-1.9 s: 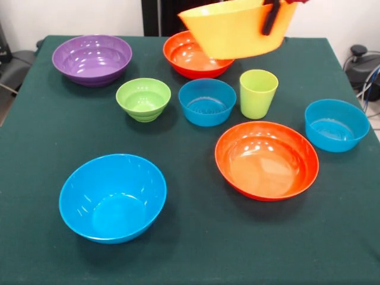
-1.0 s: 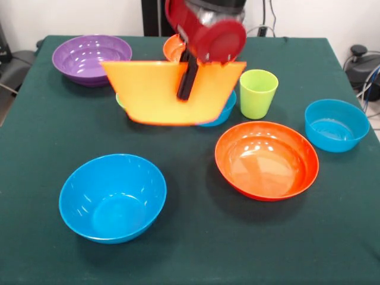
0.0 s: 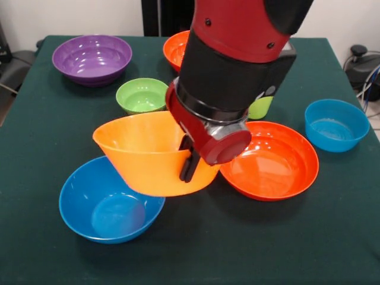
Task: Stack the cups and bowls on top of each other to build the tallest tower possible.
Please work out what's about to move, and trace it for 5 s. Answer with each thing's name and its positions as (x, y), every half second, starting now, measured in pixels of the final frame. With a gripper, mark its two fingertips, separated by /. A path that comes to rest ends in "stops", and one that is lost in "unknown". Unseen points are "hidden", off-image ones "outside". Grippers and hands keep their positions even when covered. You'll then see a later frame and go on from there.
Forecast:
large orange bowl: (161, 153) (131, 150) (125, 162) (125, 170) (117, 173) (112, 173) (108, 173) (105, 178) stops
gripper: (179, 176)/(179, 176) (153, 174)/(153, 174) (149, 188)/(149, 188) (161, 202)/(161, 202) (154, 206)/(154, 206) (146, 206)/(146, 206) (135, 205)/(135, 205) (134, 211)/(134, 211) (136, 231)/(122, 205) (126, 227)/(112, 199) (147, 228)/(132, 201)

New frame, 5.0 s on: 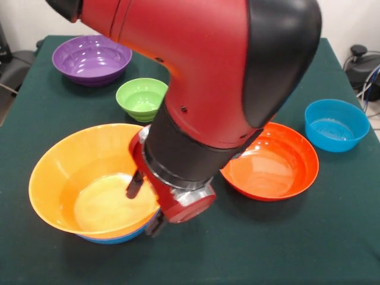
gripper: (141, 229)/(127, 201) (194, 205)/(178, 178) (235, 165)/(216, 138) (225, 132)/(209, 107) (212, 109)/(199, 87) (203, 92)/(192, 71) (192, 85)/(182, 65) (182, 82)/(172, 62) (146, 82)/(139, 62) (109, 77)/(104, 59) (87, 84)/(84, 67)

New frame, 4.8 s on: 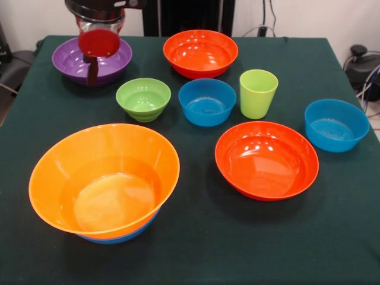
gripper: (87, 83)/(84, 66) (82, 91)/(78, 75) (84, 96)/(79, 80) (92, 99)/(86, 83) (93, 97)/(88, 82) (95, 87)/(89, 72) (97, 77)/(93, 63) (98, 70)/(93, 55) (98, 81)/(93, 67) stops

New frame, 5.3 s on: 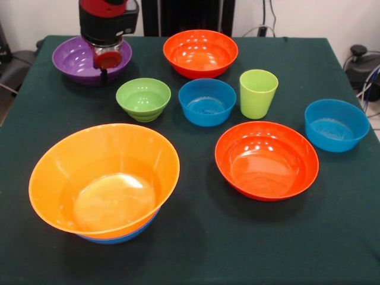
purple bowl: (92, 60) (92, 60) (92, 59) (91, 59) (87, 59) (90, 51) (91, 44) (85, 44) (69, 48) (61, 68) (78, 98)
gripper: (102, 83)/(97, 70) (105, 92)/(100, 79) (104, 87)/(102, 83) (104, 87)/(102, 83) (98, 80)/(97, 79) (99, 66)/(99, 66) (110, 57)/(110, 57) (104, 60)/(104, 60) (87, 63)/(87, 63) (83, 87)/(83, 87) (115, 122)/(115, 122)

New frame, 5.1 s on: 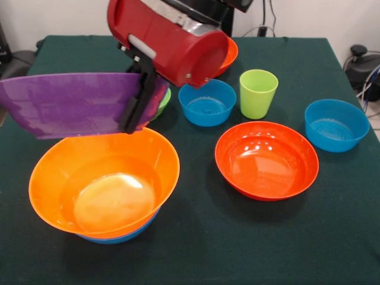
purple bowl: (82, 104) (71, 115) (43, 126) (61, 117) (88, 109) (93, 116) (87, 119) (78, 129) (74, 137) stops
gripper: (121, 126)/(121, 126) (113, 141)/(113, 141) (86, 149)/(86, 149) (103, 138)/(103, 138) (140, 122)/(140, 122) (150, 125)/(150, 125) (131, 129)/(131, 129) (117, 136)/(117, 136) (107, 143)/(107, 143) (101, 139)/(101, 139) (101, 139)/(101, 139)

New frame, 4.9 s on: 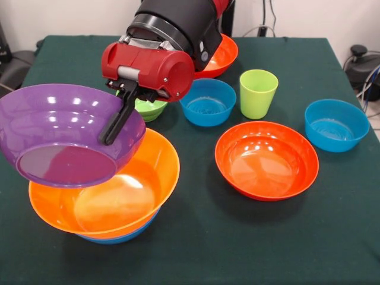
purple bowl: (71, 135) (83, 142) (101, 154) (102, 160) (97, 164) (94, 164) (97, 167) (109, 172) (111, 172) (105, 175) (100, 176)
gripper: (101, 139)/(101, 139) (111, 144)/(111, 144) (130, 157)/(130, 157) (134, 163)/(134, 163) (129, 164)/(129, 164) (129, 161)/(129, 161) (128, 159)/(118, 157) (139, 160)/(115, 155) (143, 160)/(120, 155) (145, 162)/(120, 159) (135, 160)/(109, 159)

